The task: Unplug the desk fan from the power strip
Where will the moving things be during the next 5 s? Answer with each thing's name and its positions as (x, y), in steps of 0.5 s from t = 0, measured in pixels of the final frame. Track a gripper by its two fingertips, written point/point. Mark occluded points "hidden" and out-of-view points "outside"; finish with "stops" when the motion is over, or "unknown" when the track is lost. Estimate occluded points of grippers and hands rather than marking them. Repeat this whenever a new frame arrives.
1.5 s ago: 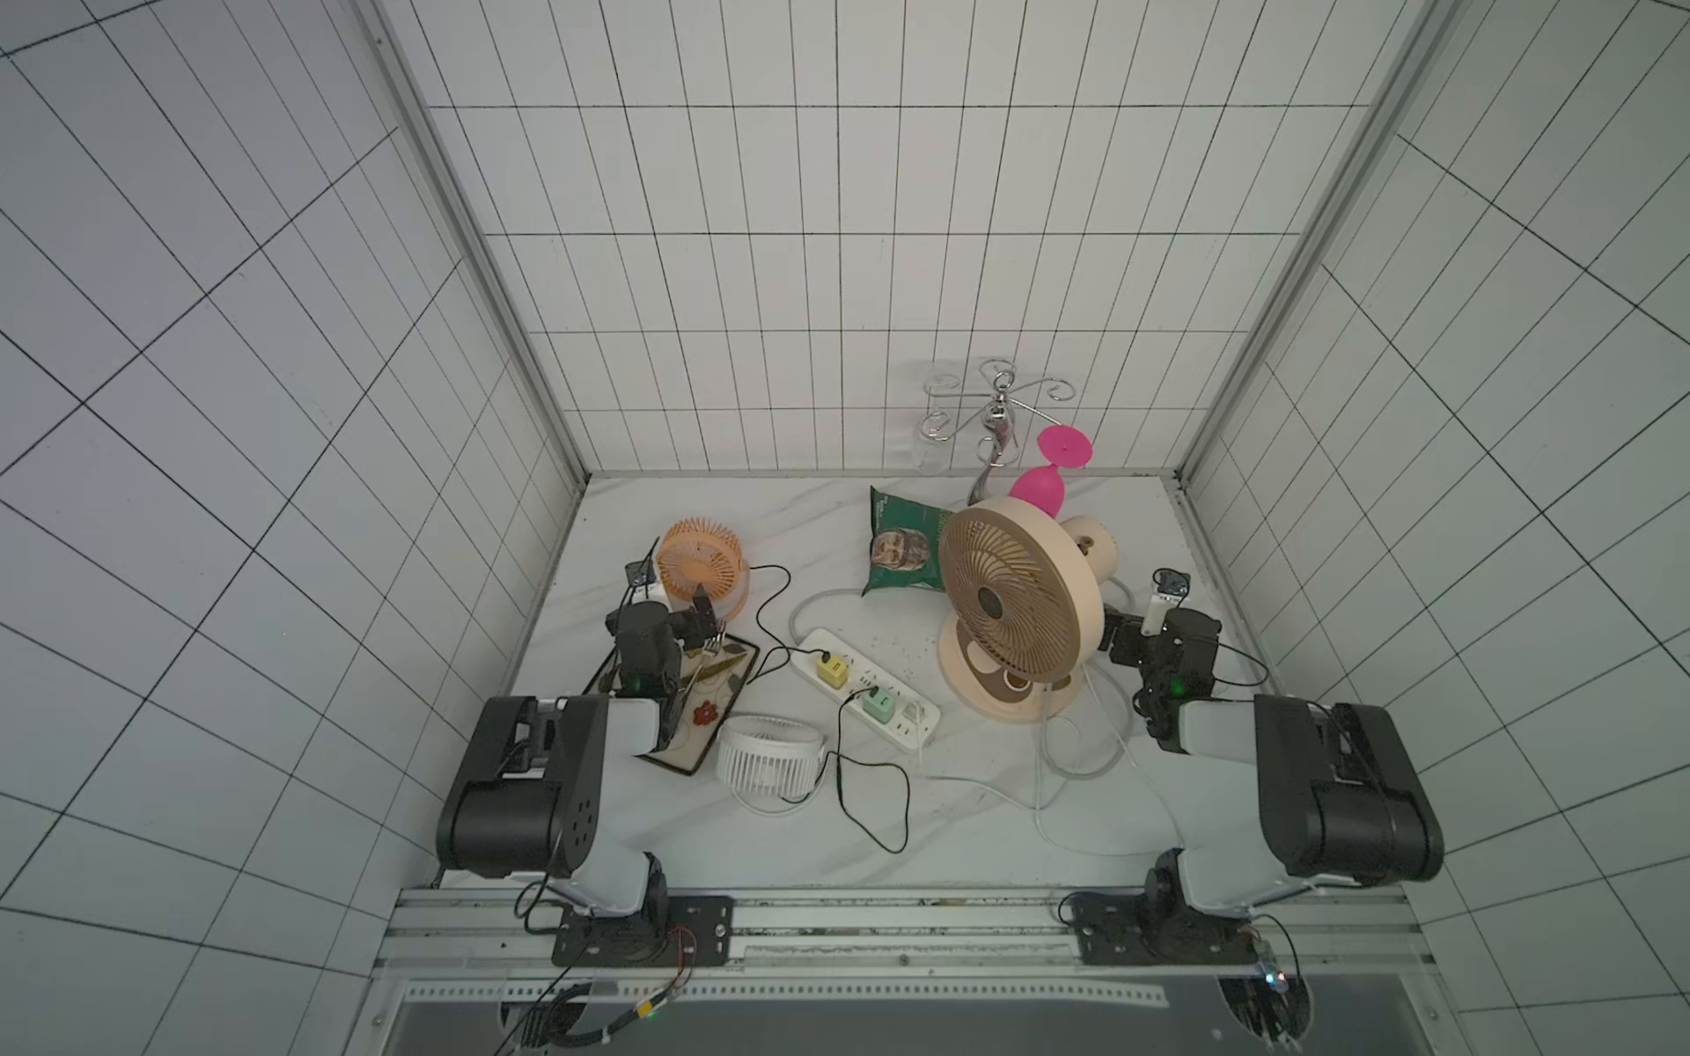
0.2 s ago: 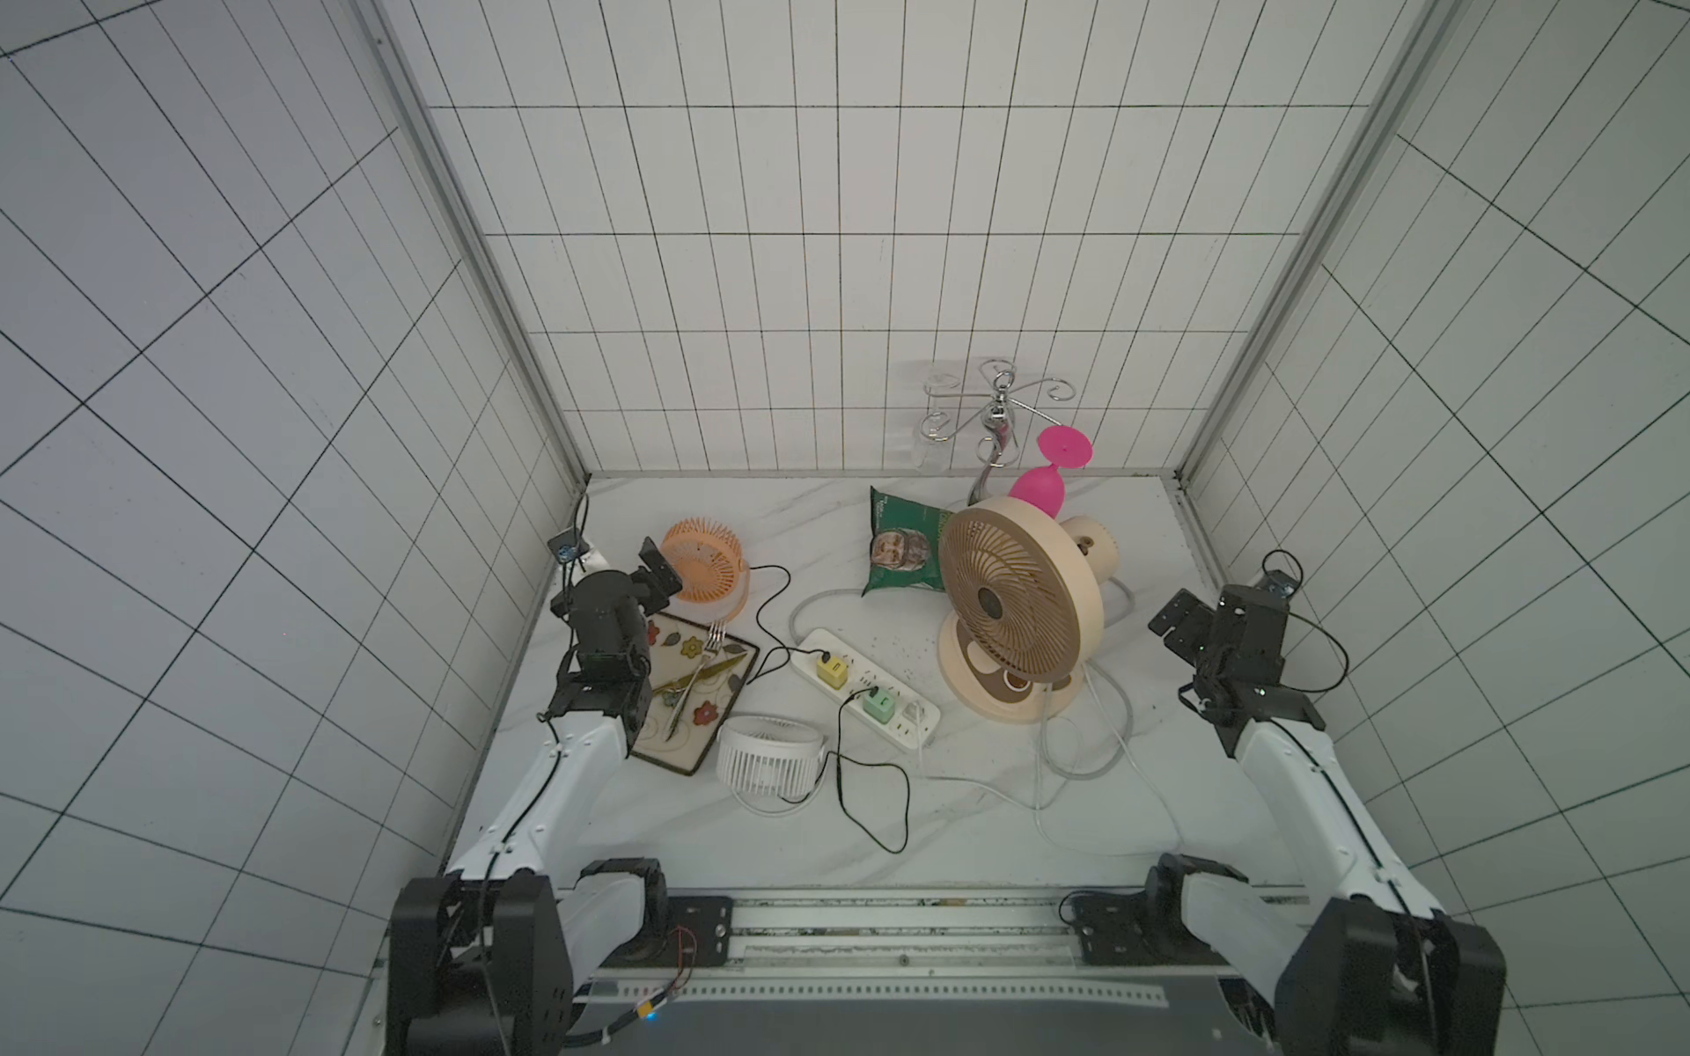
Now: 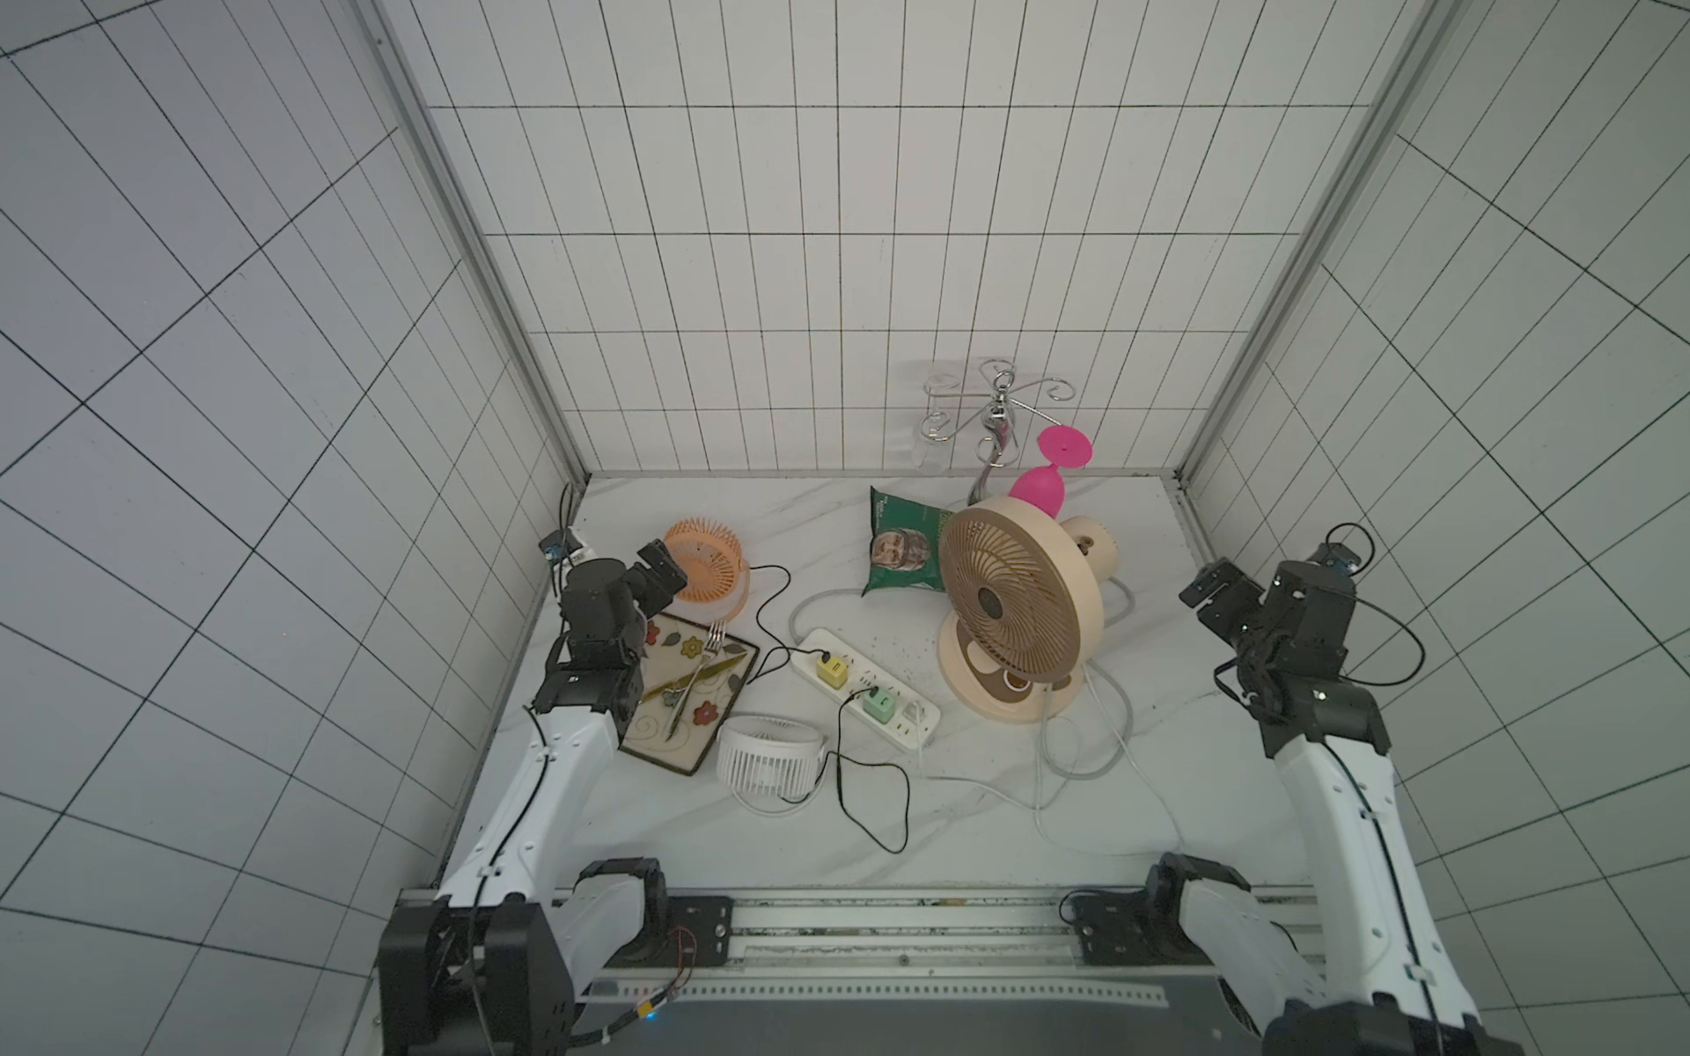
left gripper: (658, 541)/(621, 557) (701, 575)/(671, 590) (745, 608)/(721, 624) (781, 643)/(761, 671) (808, 678)/(791, 729) (838, 677)/(820, 732) (859, 689)/(836, 739) (877, 694)/(853, 736) stops
right gripper: (1183, 597)/(1217, 560) (1069, 635)/(1099, 628) (956, 674)/(980, 697) (896, 695)/(917, 733) stops

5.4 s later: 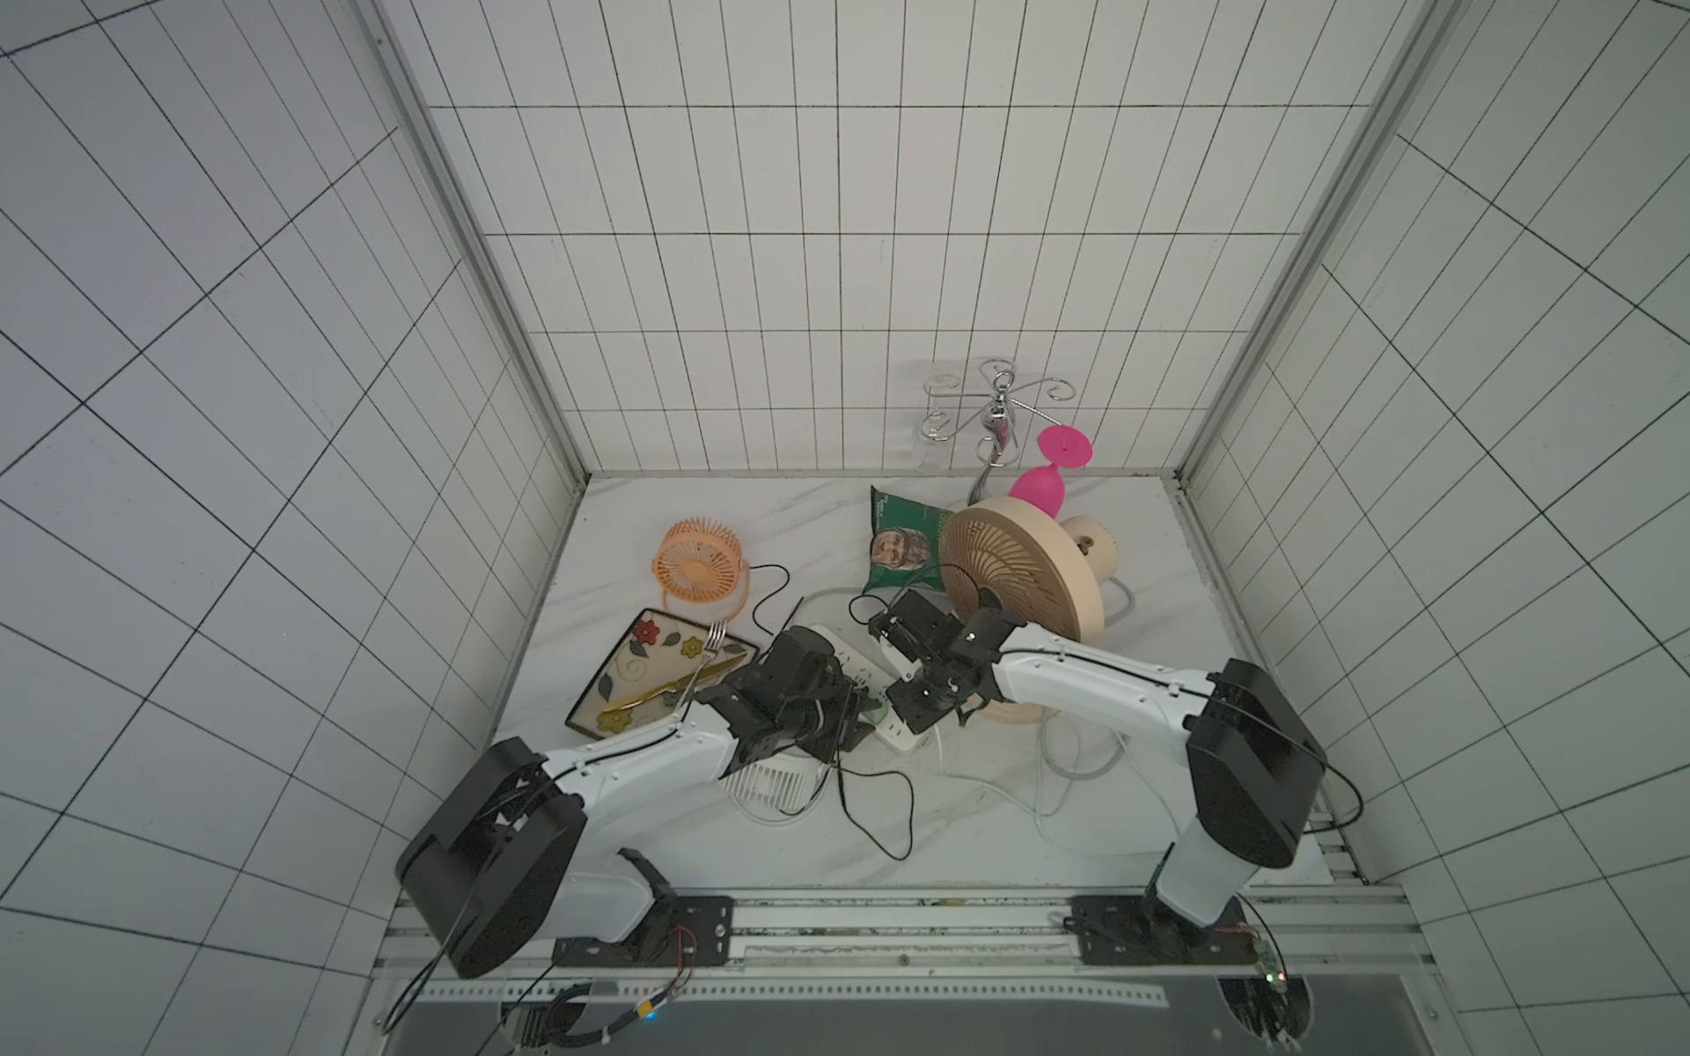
left gripper: (879, 694)/(858, 731) (882, 694)/(861, 731) (885, 694)/(863, 731) (881, 670)/(857, 713) (877, 645)/(850, 695) (867, 627)/(839, 682) (832, 636)/(806, 686) (817, 644)/(793, 690) (827, 647)/(805, 692) stops
right gripper: (895, 705)/(914, 729) (895, 705)/(914, 731) (906, 700)/(924, 726) (936, 727)/(957, 743) (966, 754)/(990, 760) (978, 767)/(1004, 769) (918, 722)/(941, 745) (879, 693)/(900, 729) stops

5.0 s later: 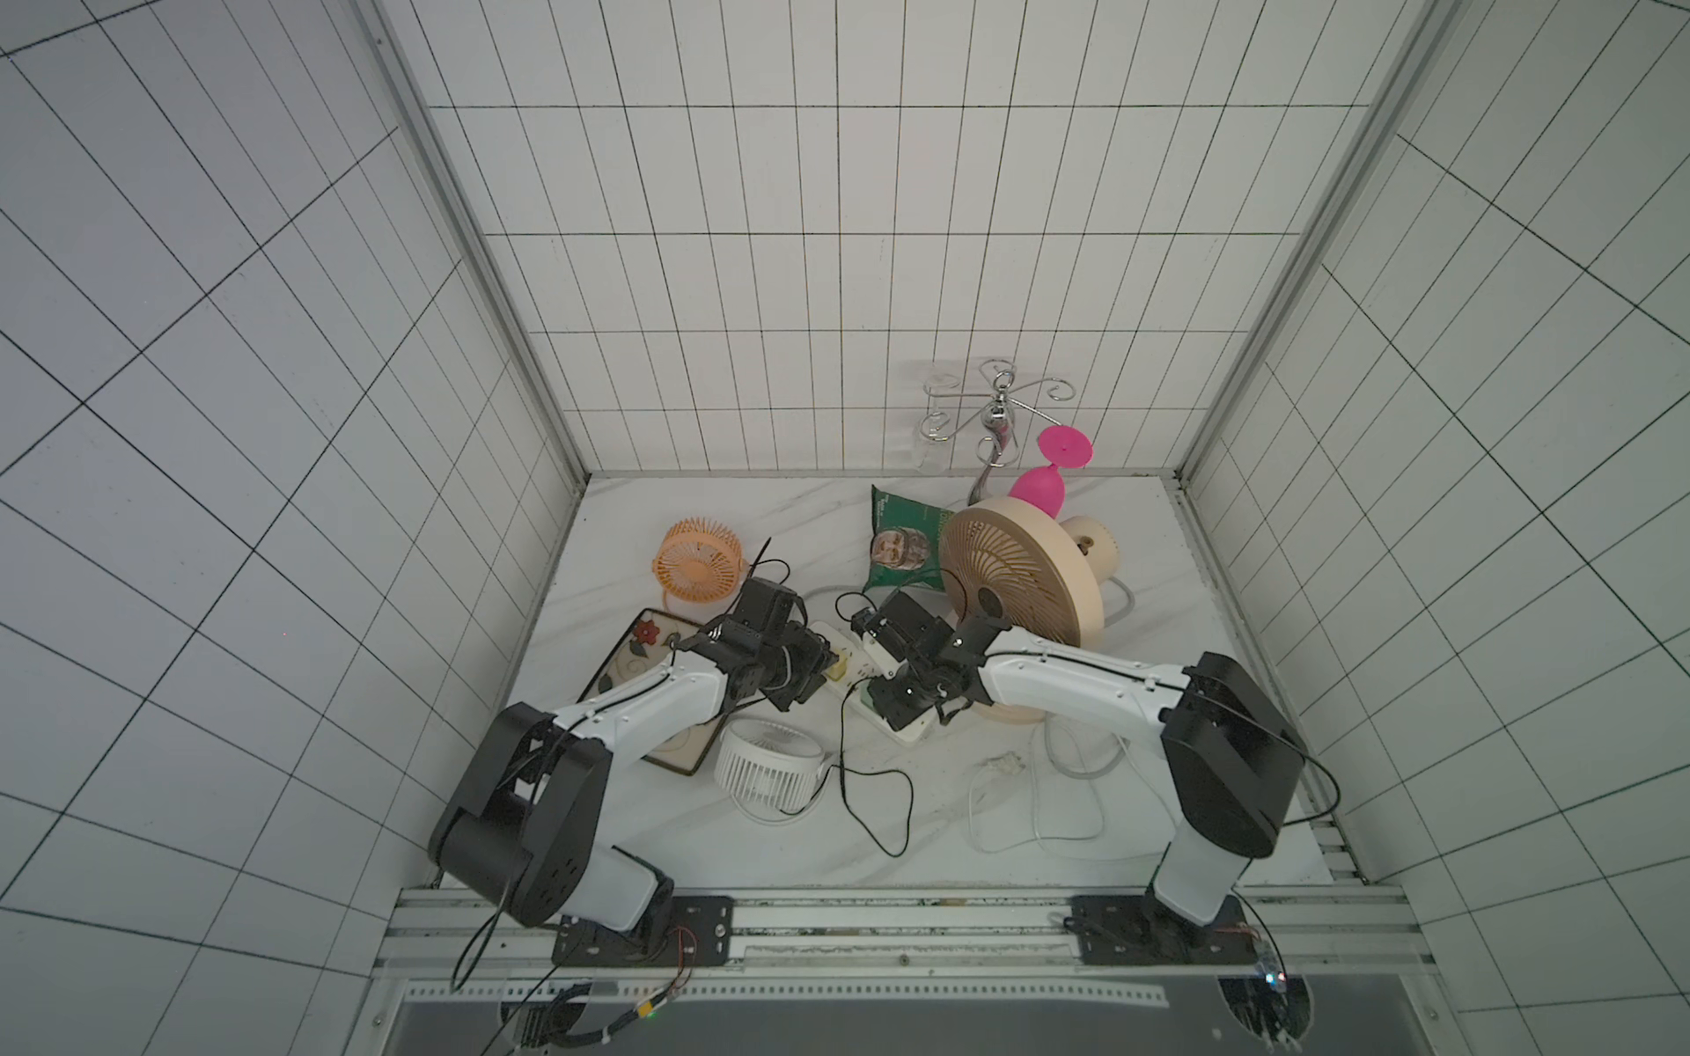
yellow plug adapter: (832, 665) (833, 665) (834, 665) (836, 665) (841, 665) (847, 665) (852, 663) (856, 663) stops
left gripper: (835, 652)/(813, 686) (836, 652)/(814, 686) (837, 652)/(816, 686) (839, 652)/(818, 686) (844, 652)/(823, 686) (849, 650)/(828, 684) (854, 649)/(833, 684) (859, 648)/(838, 683) stops

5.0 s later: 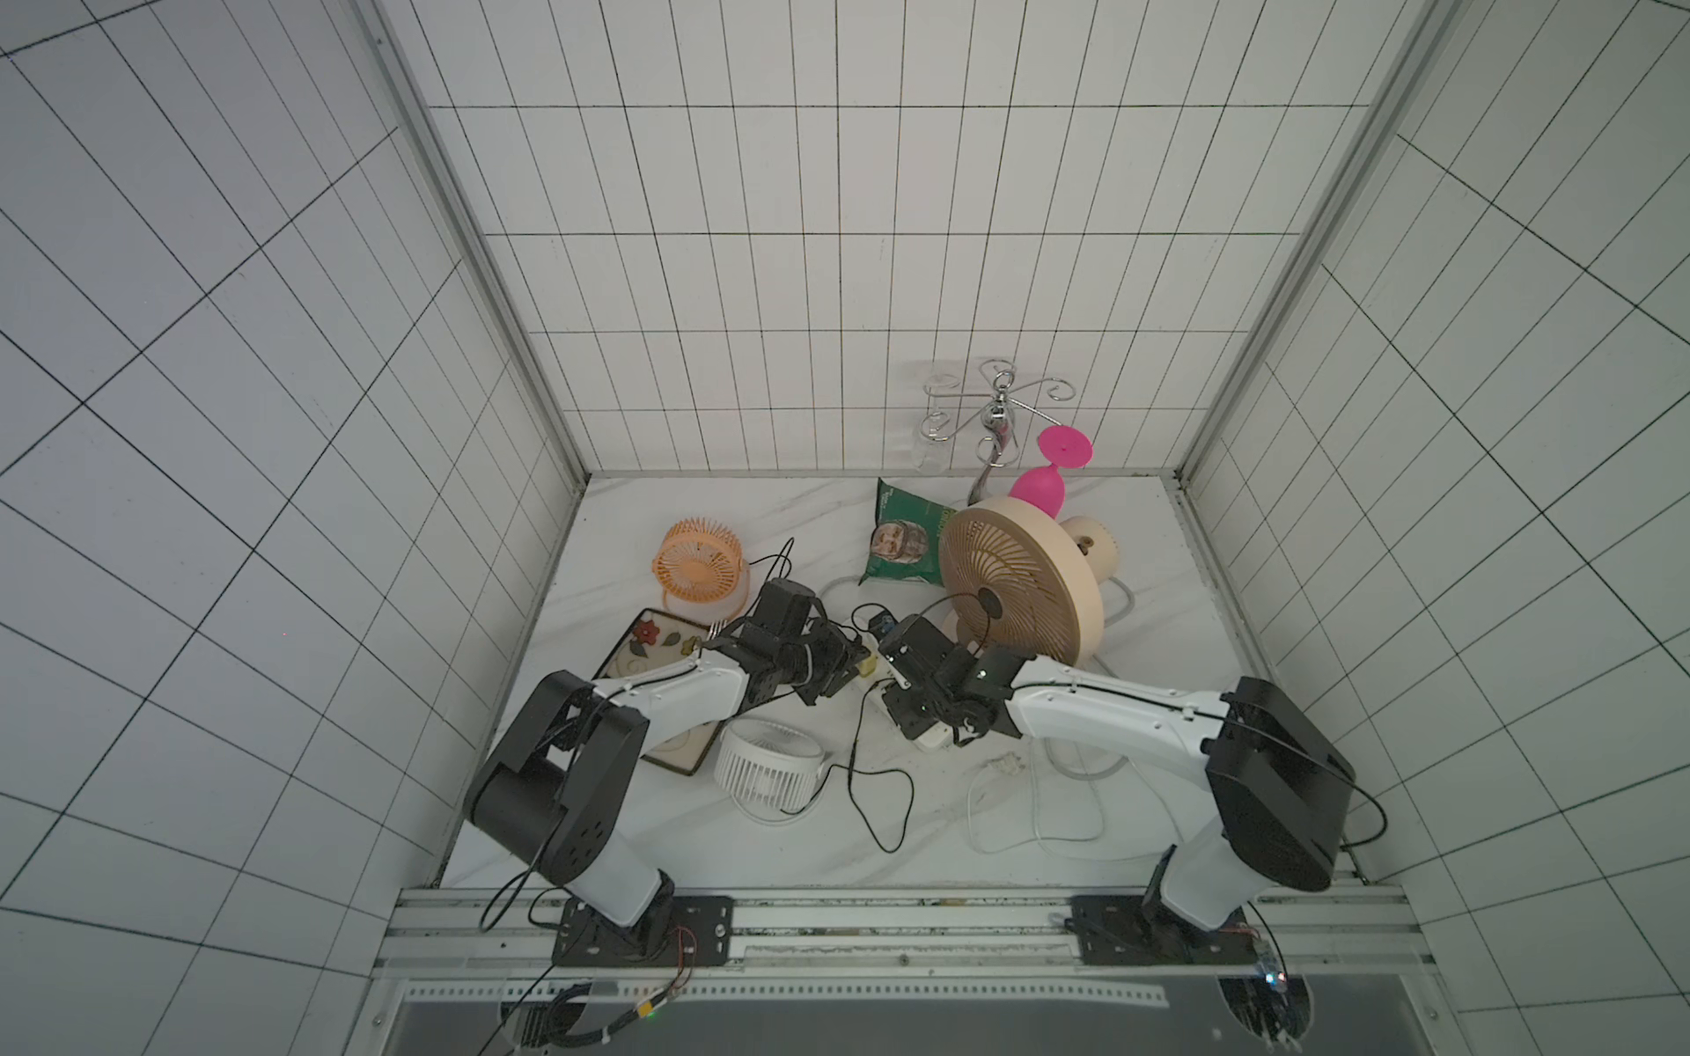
green plug adapter: hidden hidden (892, 715) (873, 775) (868, 792) stops
left gripper: (869, 647)/(848, 681) (869, 647)/(848, 681) (861, 644)/(837, 684) (837, 644)/(806, 686) (812, 646)/(782, 689) (788, 648)/(761, 692) (775, 652)/(749, 696) (777, 657)/(752, 699) (780, 662)/(756, 703) (790, 661)/(767, 700) (812, 649)/(790, 686)
right gripper: (887, 694)/(908, 729) (900, 671)/(919, 705) (887, 713)/(914, 750) (865, 766)/(894, 794) (858, 739)/(886, 769) (855, 693)/(880, 727) (849, 663)/(872, 699) (838, 658)/(861, 692) stops

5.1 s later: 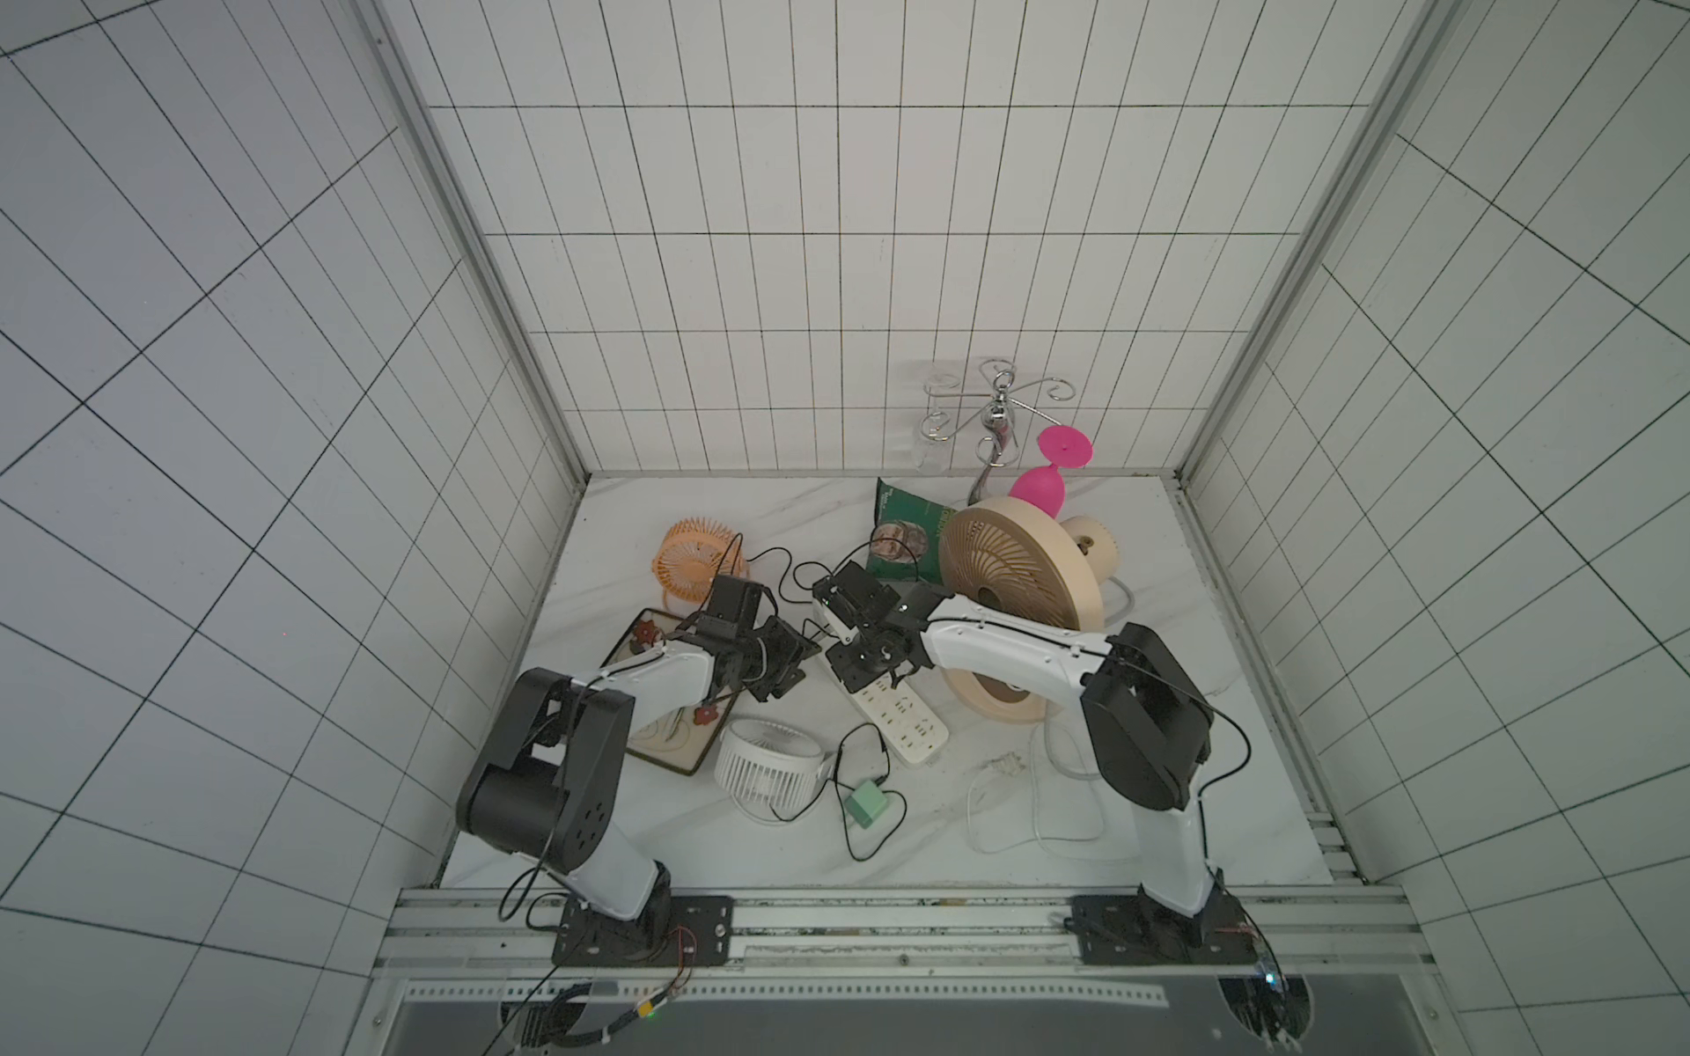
left gripper: (816, 647)/(795, 684) (829, 647)/(811, 678) (832, 647)/(813, 678) (835, 644)/(819, 676) (836, 644)/(822, 674) (839, 644)/(824, 673) (842, 646)/(826, 675) (836, 651)/(814, 684) (795, 643)/(769, 680) (745, 632)/(717, 671) (695, 620)/(666, 663)
right gripper: (829, 657)/(850, 689) (829, 657)/(853, 692) (832, 657)/(853, 692) (835, 657)/(855, 689) (838, 659)/(859, 692) (841, 662)/(863, 694) (844, 658)/(866, 690) (845, 634)/(866, 668) (824, 619)/(844, 648) (797, 606)/(817, 630) (771, 594)/(790, 613)

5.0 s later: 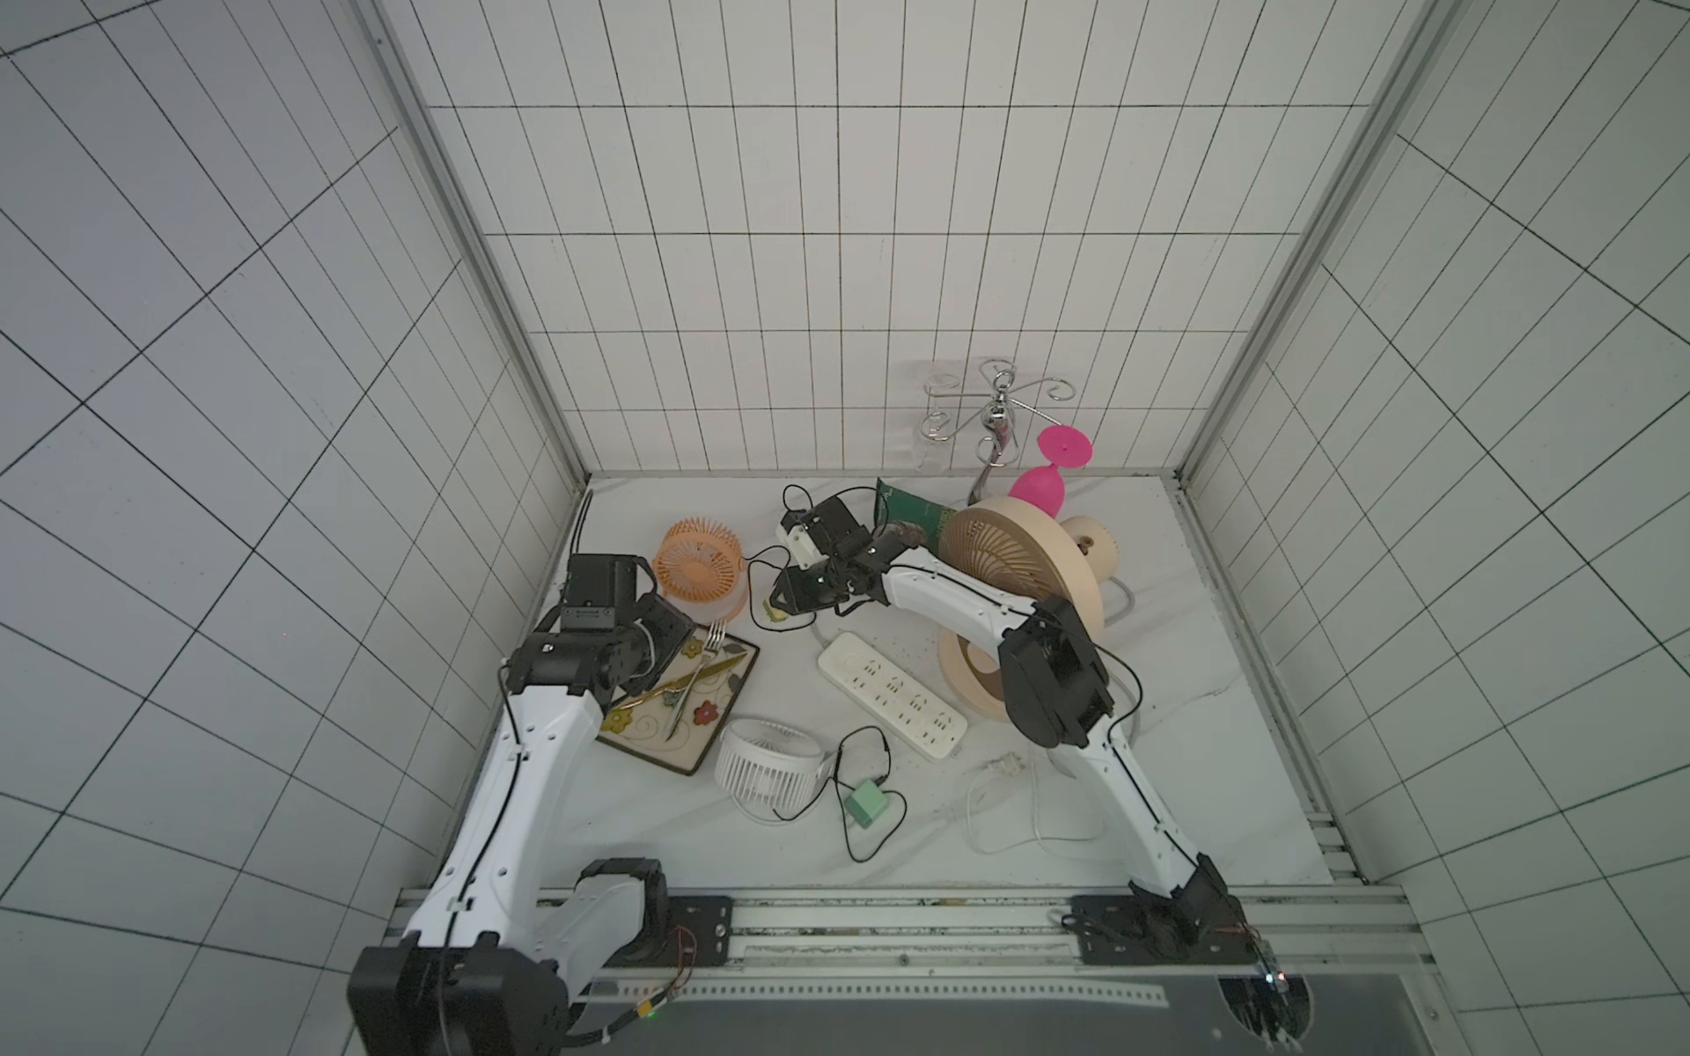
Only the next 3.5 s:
left gripper: (694, 620)/(665, 663) (694, 623)/(665, 665) (690, 623)/(660, 662) (679, 617)/(645, 647) (665, 616)/(628, 634) (662, 611)/(620, 618) (682, 602)/(641, 605) (702, 599)/(663, 597)
right gripper: (771, 594)/(790, 612) (780, 570)/(798, 598) (852, 541)/(869, 579) (991, 554)/(1011, 580) (1104, 607)/(1128, 590) (1124, 641)/(1145, 605) (1106, 649)/(1125, 615) (1106, 644)/(1125, 610)

